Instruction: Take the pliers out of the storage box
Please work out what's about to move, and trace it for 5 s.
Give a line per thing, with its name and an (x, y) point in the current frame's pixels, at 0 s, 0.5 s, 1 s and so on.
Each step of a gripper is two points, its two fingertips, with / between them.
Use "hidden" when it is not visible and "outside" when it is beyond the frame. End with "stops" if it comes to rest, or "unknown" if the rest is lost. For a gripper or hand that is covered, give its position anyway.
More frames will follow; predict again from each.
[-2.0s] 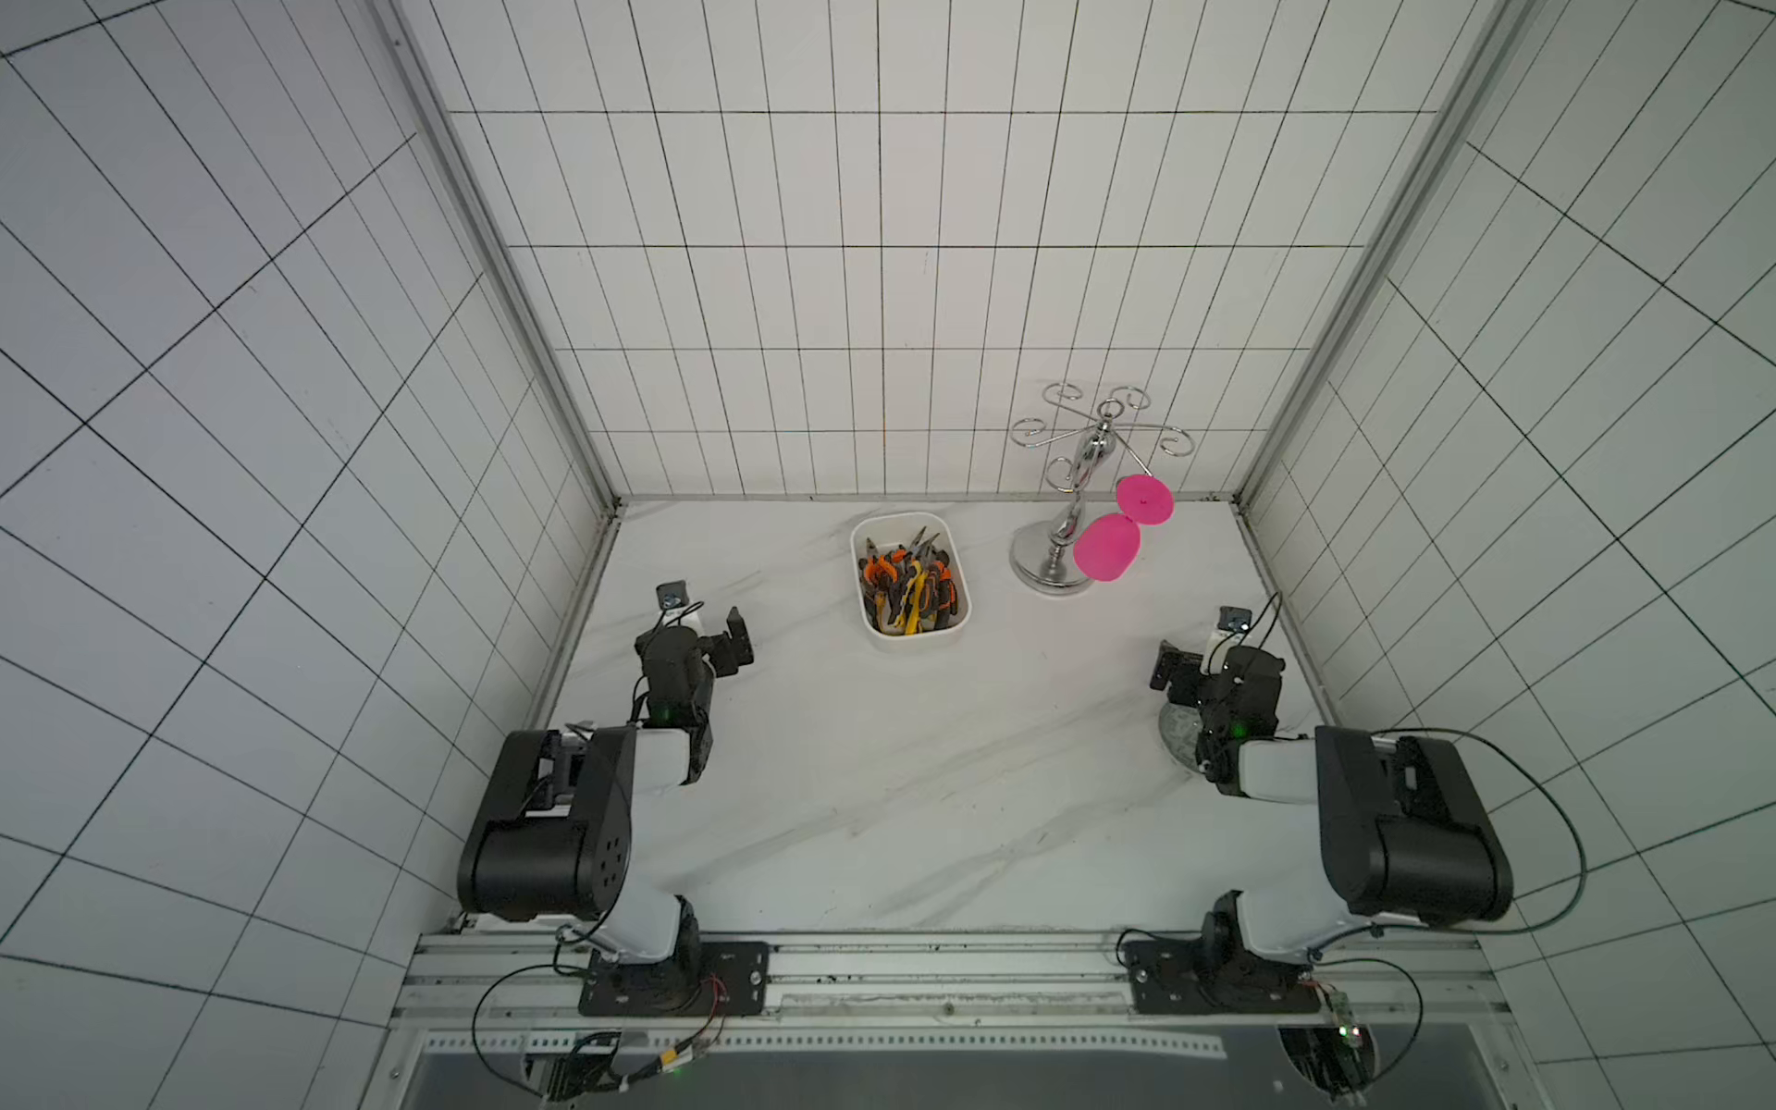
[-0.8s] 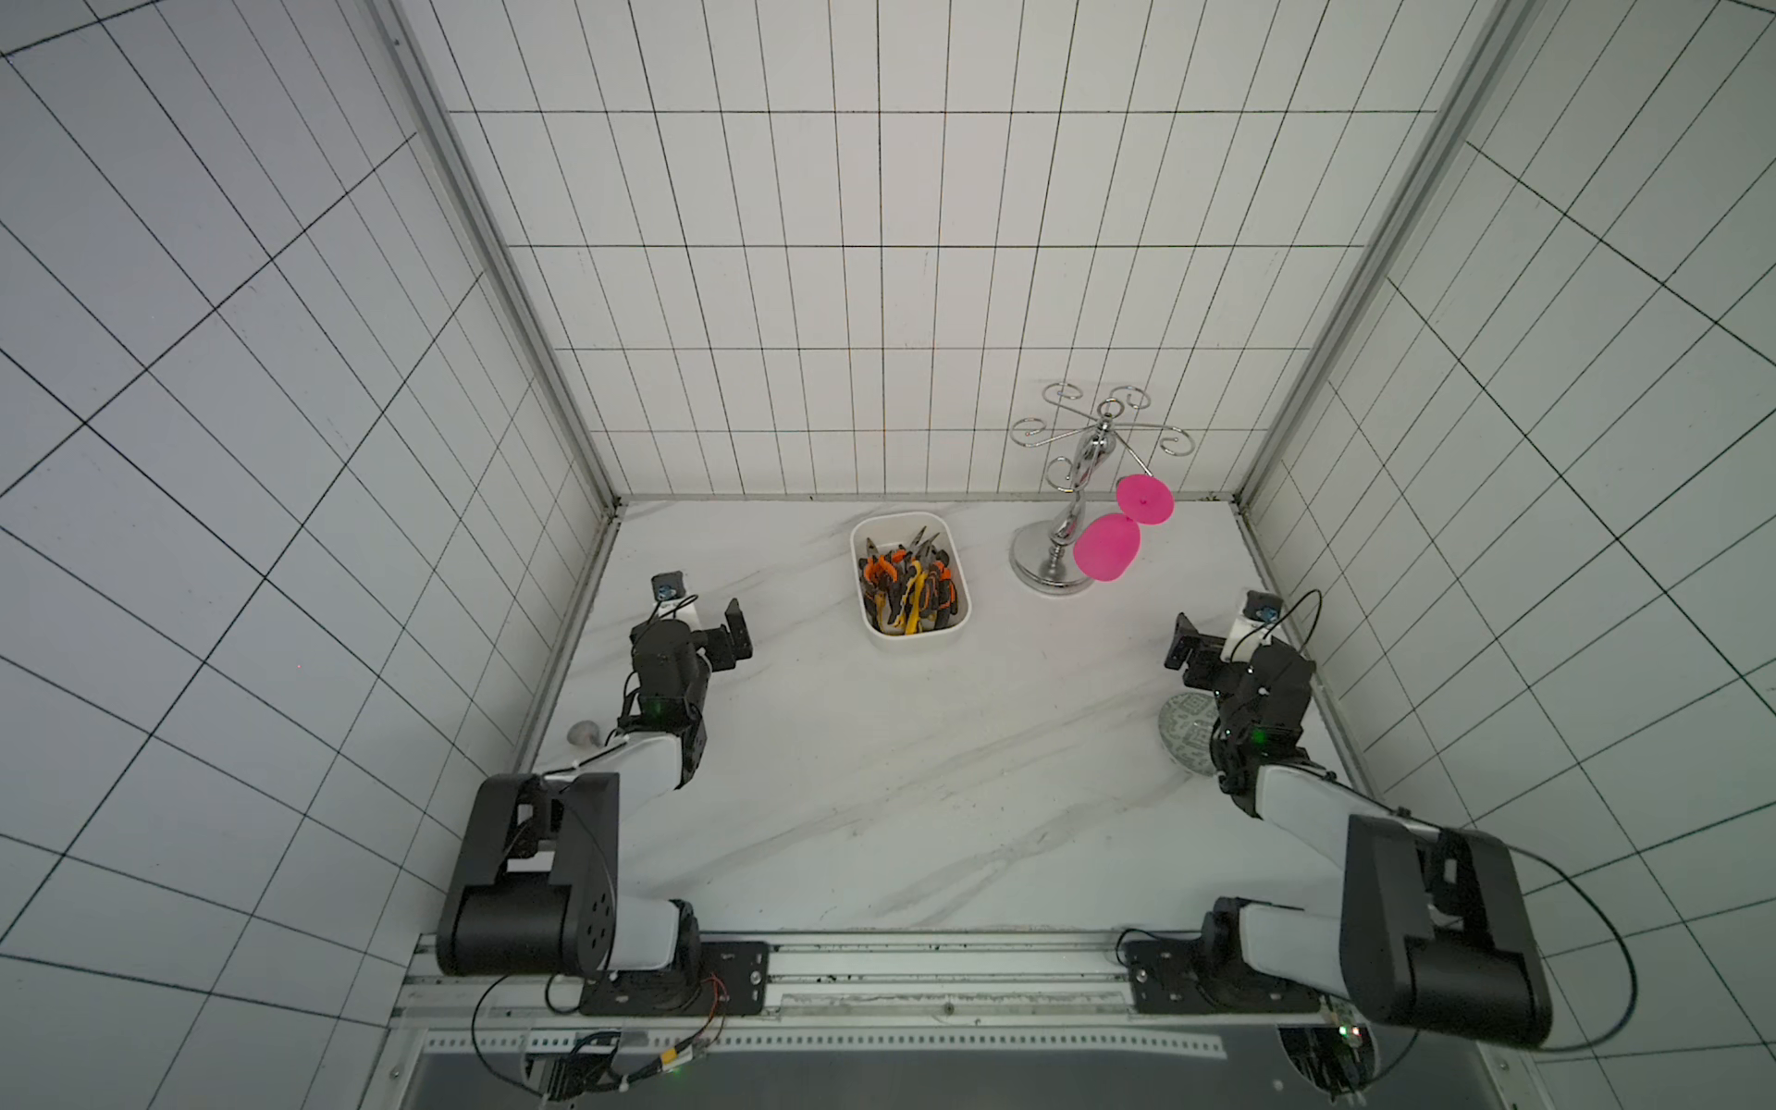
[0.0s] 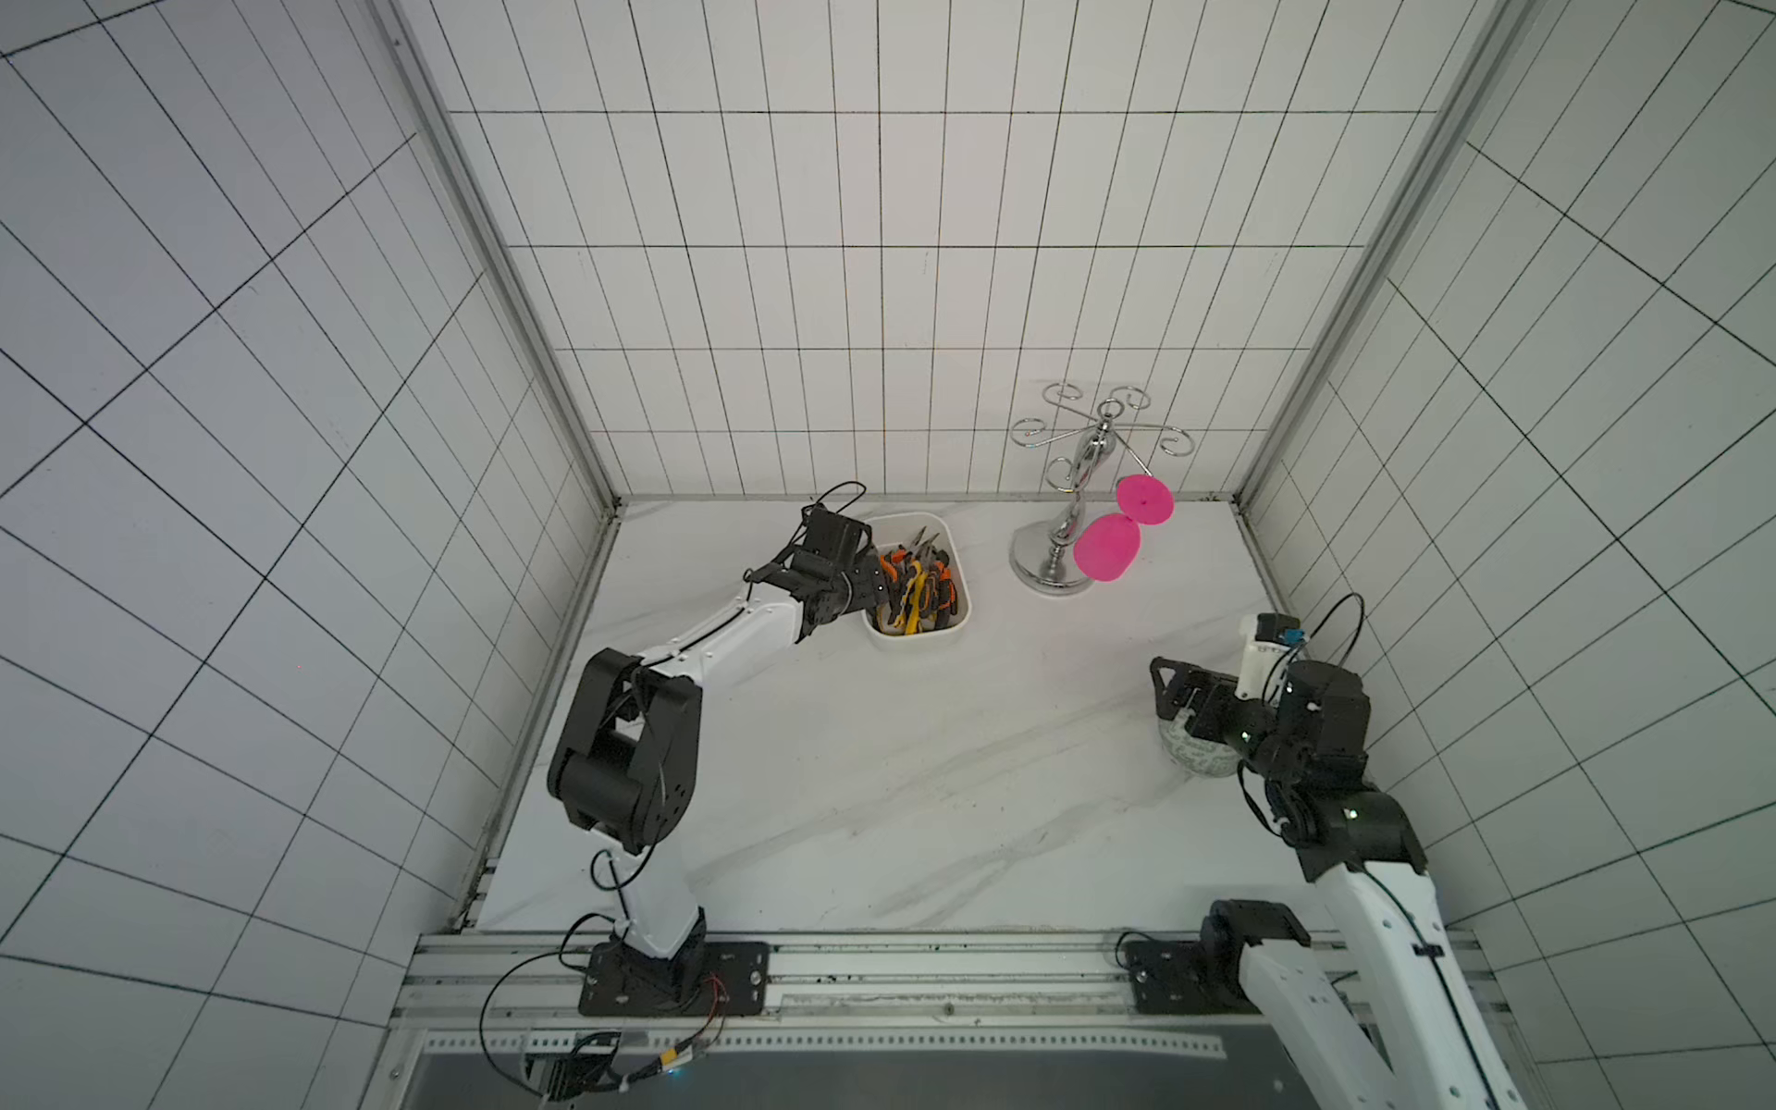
white storage box: (907, 577) (910, 577) (897, 577) (846, 575) (800, 564) stops
orange long-nose pliers: (880, 572) (885, 569) (874, 568) (821, 561) (775, 552) stops
yellow and black pliers: (910, 594) (910, 594) (896, 594) (840, 592) (792, 580) stops
dark grey and orange cutting pliers: (910, 574) (910, 574) (900, 574) (848, 573) (803, 563) stops
orange and black needle-nose pliers: (907, 558) (910, 558) (901, 558) (857, 558) (811, 547) stops
robot's left gripper: (822, 594)/(874, 580) (851, 613)/(876, 606) (859, 607)/(859, 607) (788, 597)/(788, 597) (738, 587)/(738, 587) (689, 599)/(738, 591) (673, 552)/(737, 544) (729, 541)/(767, 547) (720, 549)/(747, 553) (741, 565)/(741, 565) (726, 557)/(753, 559)
robot's right gripper: (1151, 664)/(1216, 680) (1128, 687)/(1196, 703) (1109, 674)/(1177, 685) (1056, 661)/(1122, 659) (1018, 653)/(1083, 644) (1014, 638)/(1078, 627) (991, 627)/(1053, 613) (981, 622)/(1043, 607) stops

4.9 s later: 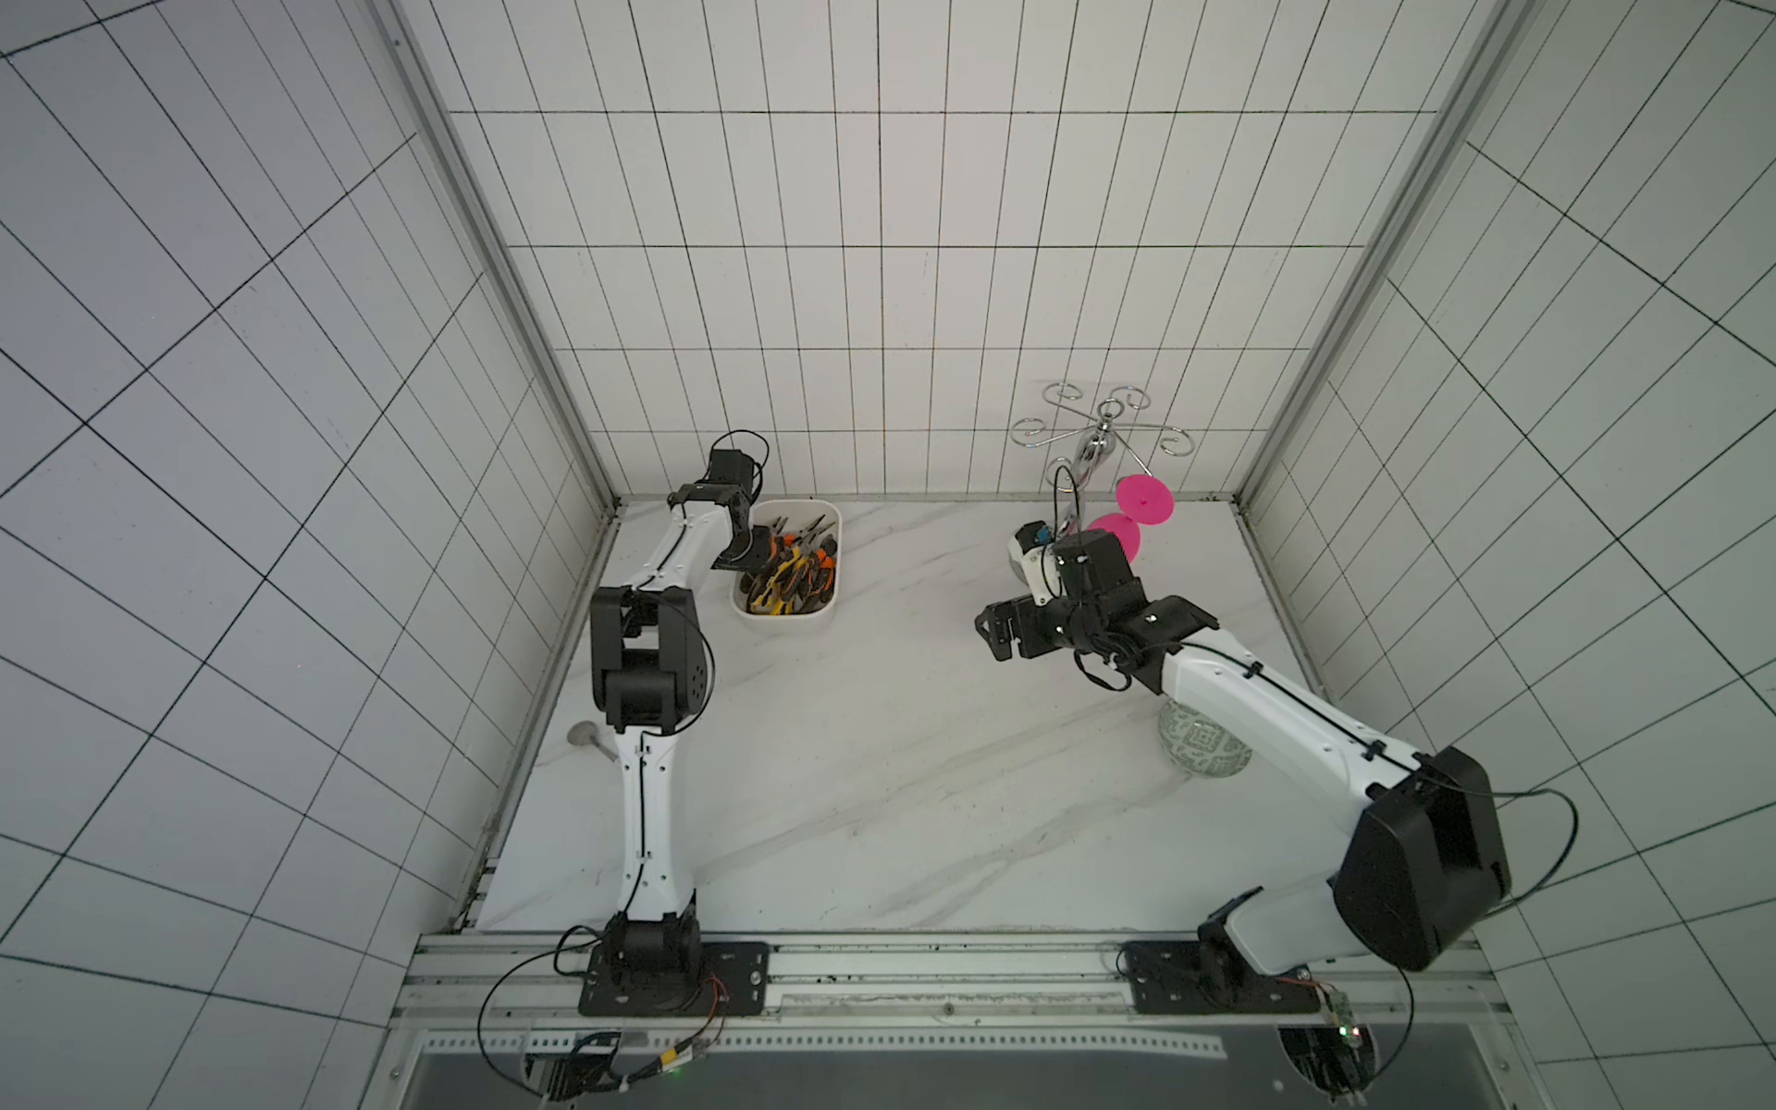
orange long-nose pliers: (763, 549) (762, 548) (757, 543) (755, 536) (794, 572) (853, 600) (873, 605) (890, 605) (902, 597) (949, 620) (1050, 694)
robot's left gripper: (728, 561)/(754, 563) (740, 558)/(745, 558) (737, 554)/(737, 554) (741, 551)/(741, 551) (798, 598)/(798, 598) (841, 626)/(841, 626) (859, 627)/(859, 627) (878, 626)/(878, 626) (882, 624)/(890, 626) (867, 621)/(917, 638) (864, 636)/(916, 672)
robot's right gripper: (976, 625)/(1036, 607) (975, 626)/(1035, 608) (971, 628)/(1029, 611) (946, 584)/(1004, 578) (942, 567)/(998, 582) (920, 567)/(969, 589) (879, 575)/(908, 587) (878, 577)/(902, 587) (892, 574)/(905, 580) (931, 582)/(945, 585) (1037, 686)/(1054, 685)

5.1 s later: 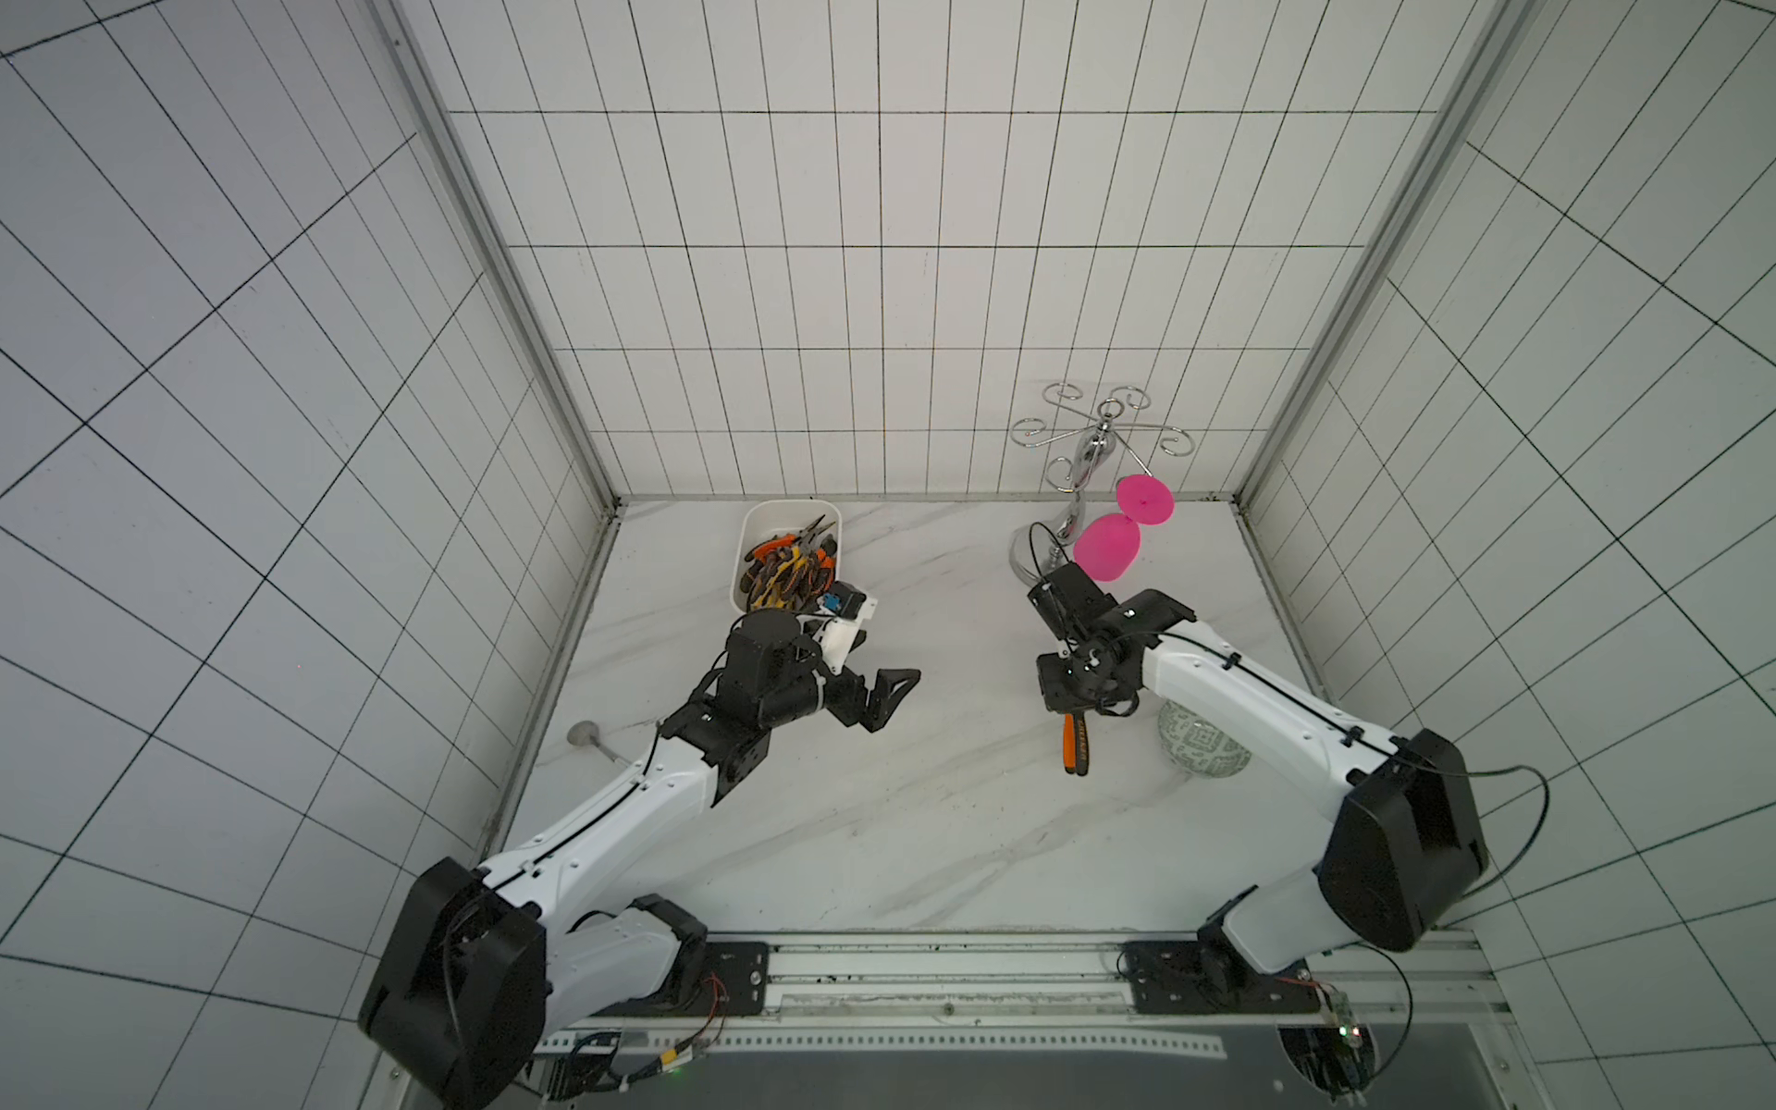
orange long-nose pliers: (1074, 713) (1121, 713) (1113, 719) stops
yellow and black pliers: (780, 577) (780, 577) (780, 577) (780, 577) (780, 577) (780, 577) (780, 577) (778, 573) (814, 564) (885, 580) (922, 598)
robot's left gripper: (866, 637)/(917, 675) (863, 653)/(912, 699) (840, 643)/(896, 682) (766, 606)/(828, 607) (744, 572)/(800, 560) (752, 580)/(788, 582) (760, 592)/(774, 594) (768, 595)/(768, 595) (794, 593)/(795, 593) (890, 619)/(890, 619) (911, 631)/(911, 631)
robot's right gripper: (1062, 696)/(1080, 693) (1117, 704)/(1133, 697) (1103, 715)/(1128, 705) (1062, 677)/(1112, 672) (994, 636)/(1051, 635) (975, 634)/(1030, 628) (971, 642)/(1026, 637) (971, 641)/(1025, 636) (946, 597)/(995, 600) (917, 562)/(957, 573) (913, 570)/(941, 579)

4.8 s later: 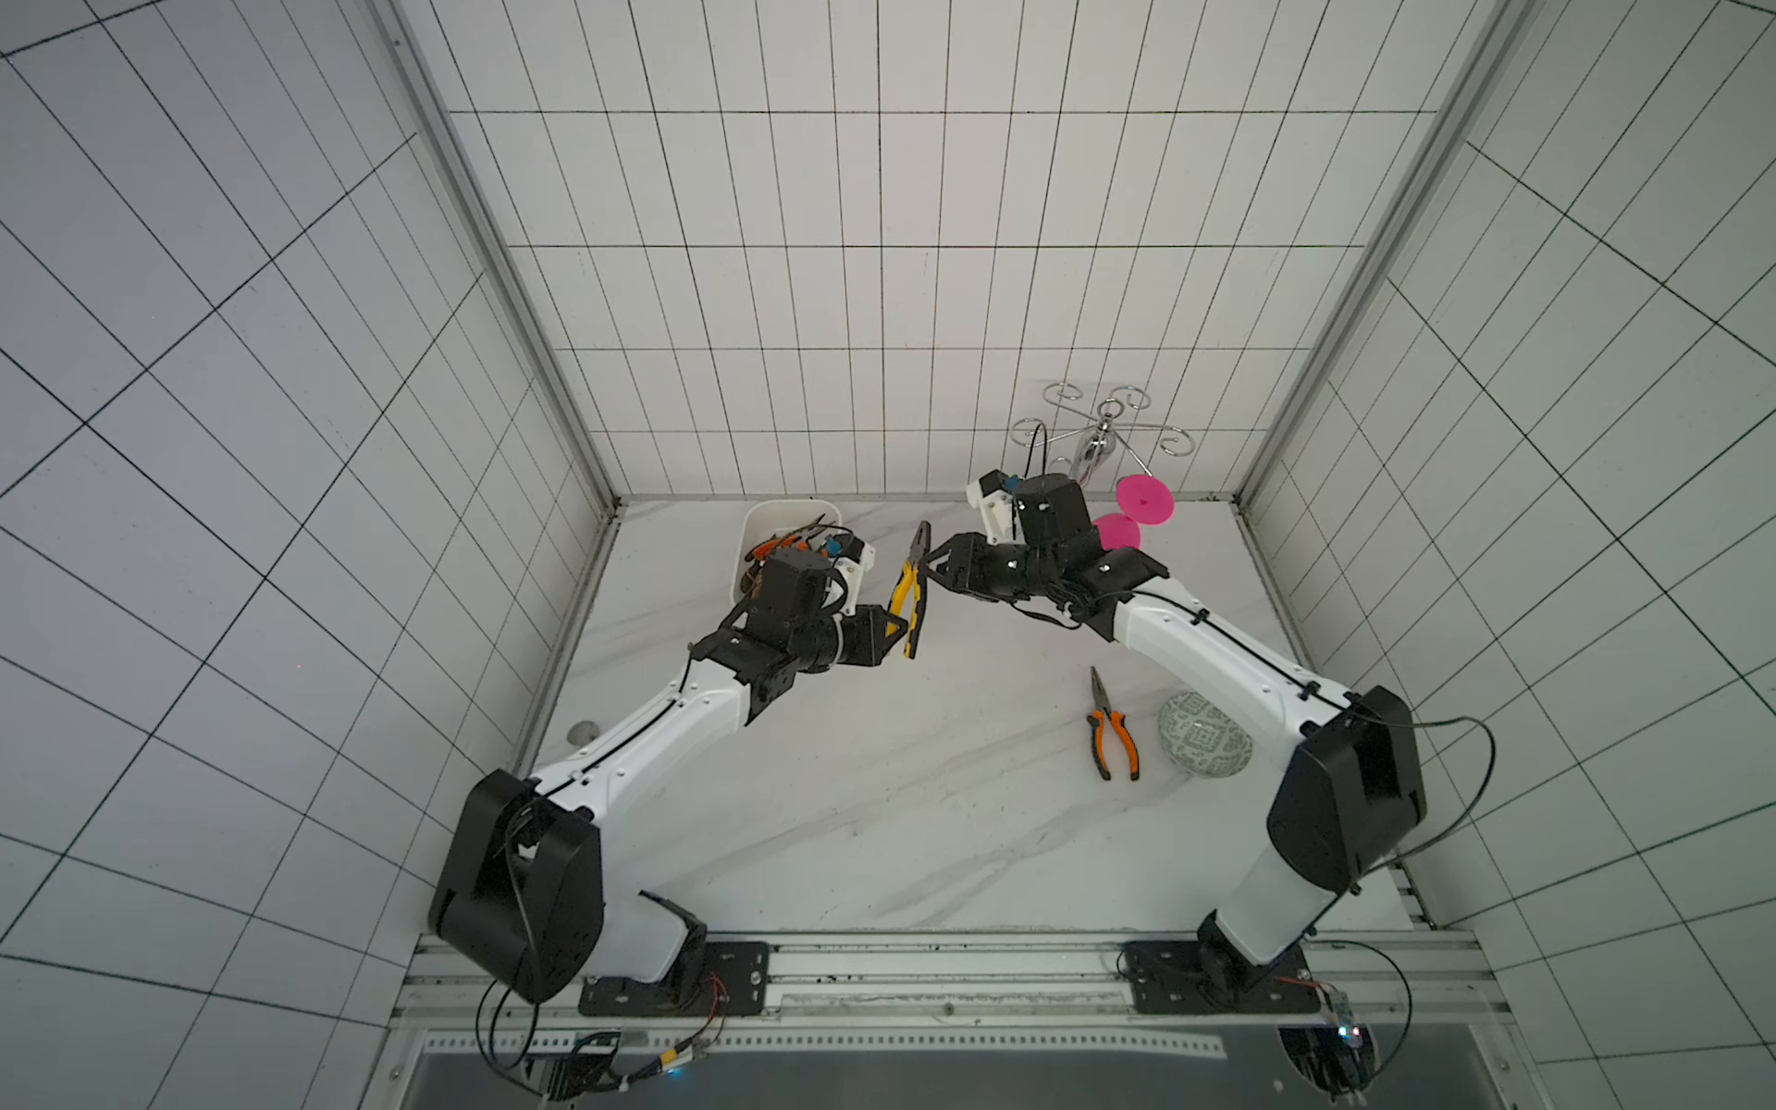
yellow and black pliers: (910, 588) (940, 611) (985, 646) (1072, 712) (1064, 718) (1046, 721) stops
robot's left gripper: (903, 626)/(903, 626) (914, 638)/(917, 638) (878, 638)/(929, 660) (875, 645)/(922, 685) (874, 645)/(919, 694) (865, 644)/(913, 689) (797, 609)/(852, 619) (758, 555)/(808, 542) (776, 559)/(802, 552) (805, 579)/(827, 576) (810, 586)/(816, 586)
robot's right gripper: (919, 564)/(938, 571) (916, 572)/(923, 575) (972, 616)/(982, 617) (1069, 688)/(1082, 686) (1065, 696)/(1077, 694) (1038, 706)/(1061, 704) (1018, 677)/(1057, 679) (989, 630)/(1041, 629) (967, 610)/(1021, 602) stops

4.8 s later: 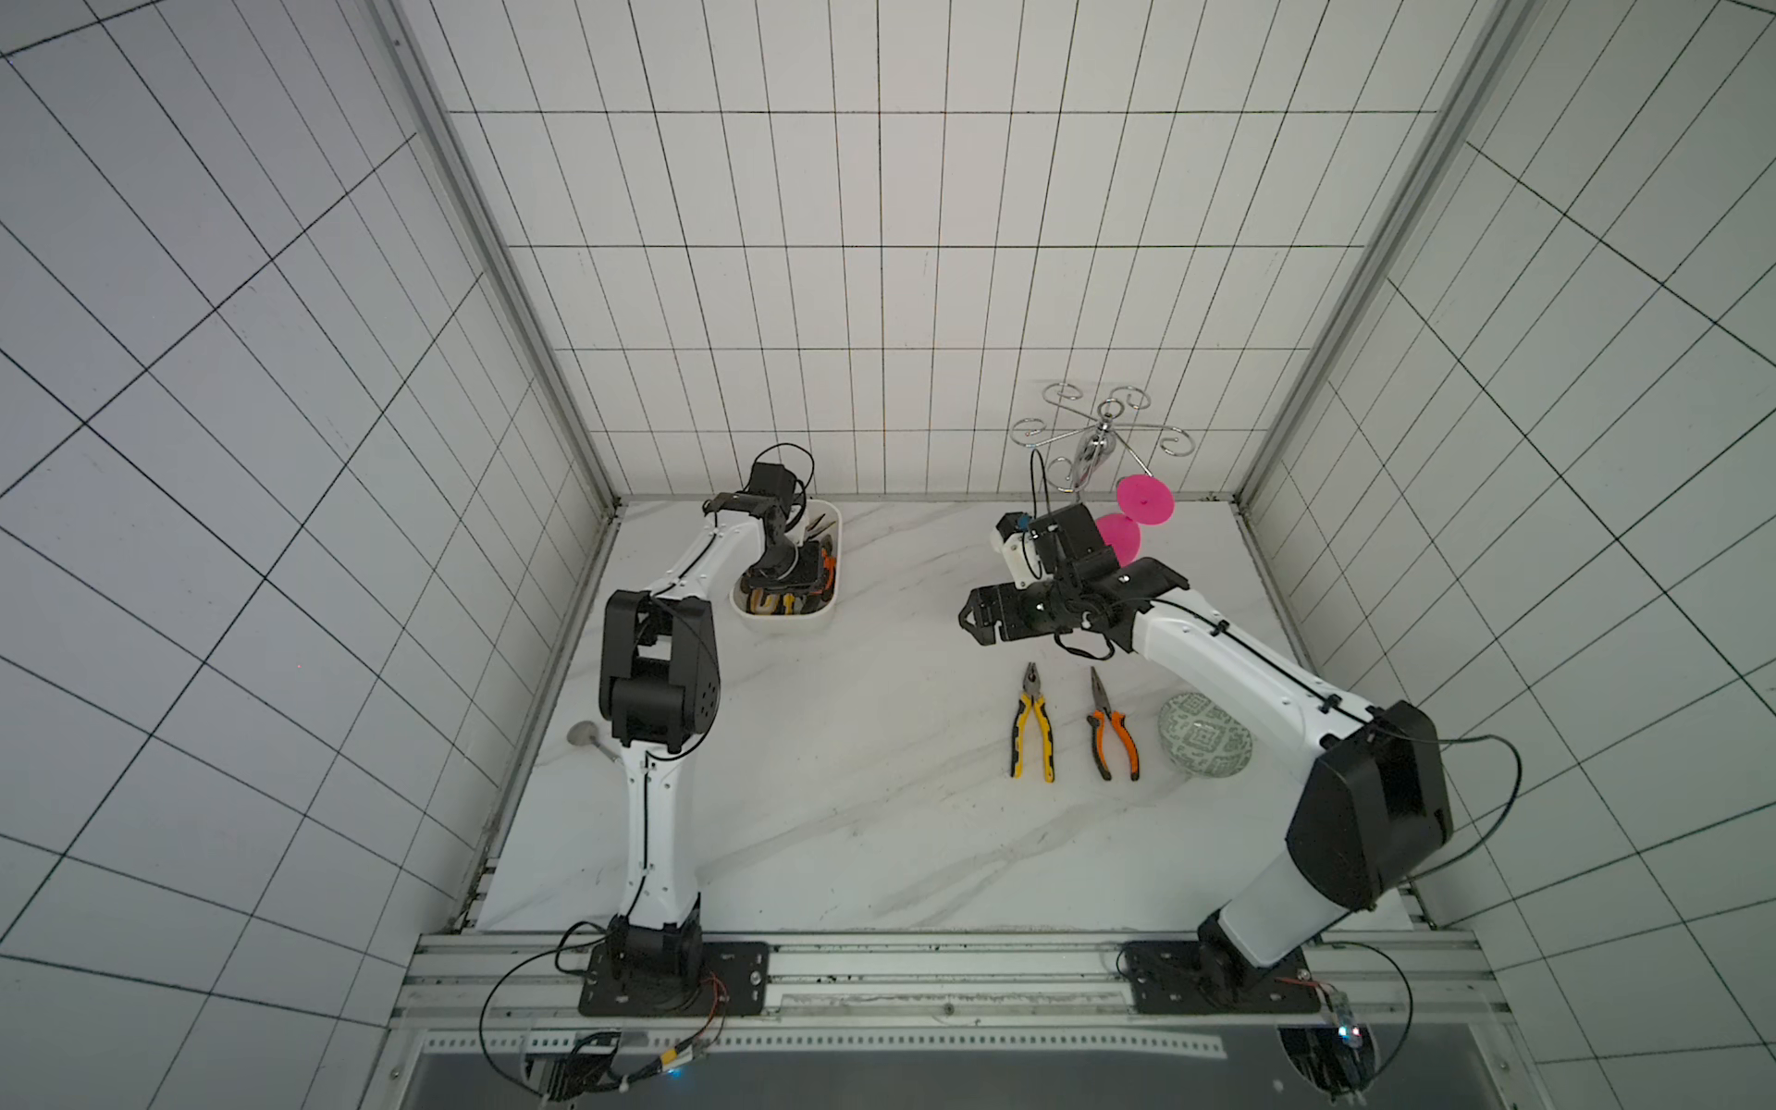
dark grey and orange cutting pliers: (791, 561) (793, 555) (805, 554) (847, 562) (894, 573) (922, 587) (937, 599) (944, 608) (952, 619) (953, 635) (962, 669)
robot's left gripper: (808, 588)/(815, 587) (799, 580)/(804, 579) (798, 577)/(802, 574) (834, 577)/(837, 575) (882, 603)/(884, 601) (919, 614)/(920, 612) (935, 617)/(937, 616) (947, 633)/(951, 633) (946, 635)/(954, 636) (910, 648)/(947, 663) (846, 661)/(898, 697)
robot's right gripper: (963, 619)/(1016, 610) (960, 619)/(1013, 612) (944, 605)/(994, 603) (923, 565)/(965, 574) (936, 546)/(969, 560) (933, 551)/(951, 563) (923, 565)/(947, 578) (941, 582)/(976, 593) (945, 586)/(971, 595) (950, 601)/(977, 608) (947, 659)/(973, 662)

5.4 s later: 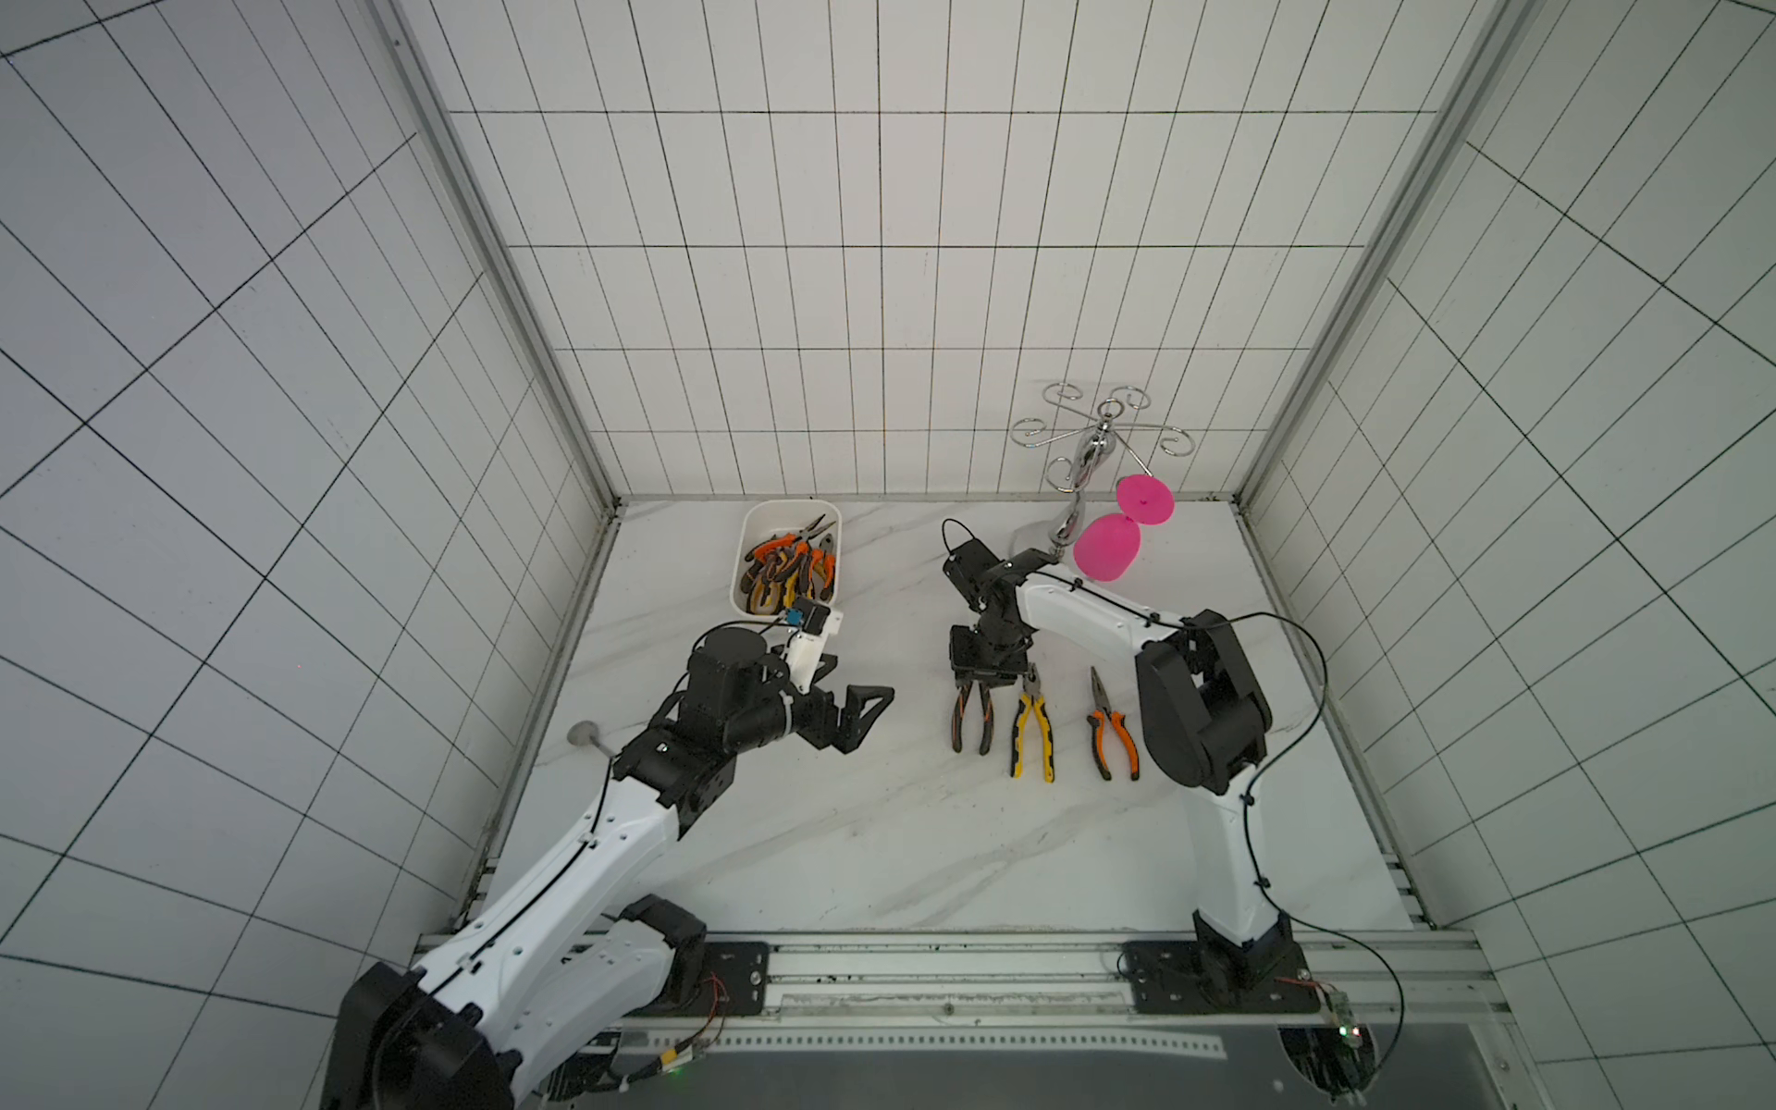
orange and black needle-nose pliers: (799, 544) (799, 544) (799, 544) (799, 544) (799, 544) (799, 545) (799, 546) (797, 527) (858, 561) (902, 585) (919, 599)
robot's left gripper: (836, 661)/(890, 692) (789, 617)/(845, 619) (769, 557)/(827, 550) (788, 560)/(815, 563) (792, 550)/(804, 553) (792, 561)/(802, 563) (801, 566)/(801, 566) (809, 546)/(809, 546) (870, 592)/(870, 592) (918, 613)/(918, 613) (912, 613)/(940, 625)
robot's right gripper: (961, 682)/(987, 685) (972, 687)/(1014, 690) (968, 642)/(1032, 636) (967, 617)/(1030, 611) (977, 612)/(1037, 611) (979, 611)/(1038, 612) (979, 607)/(1037, 609) (961, 591)/(1016, 599) (916, 538)/(960, 556) (922, 545)/(942, 554) (935, 560)/(940, 563)

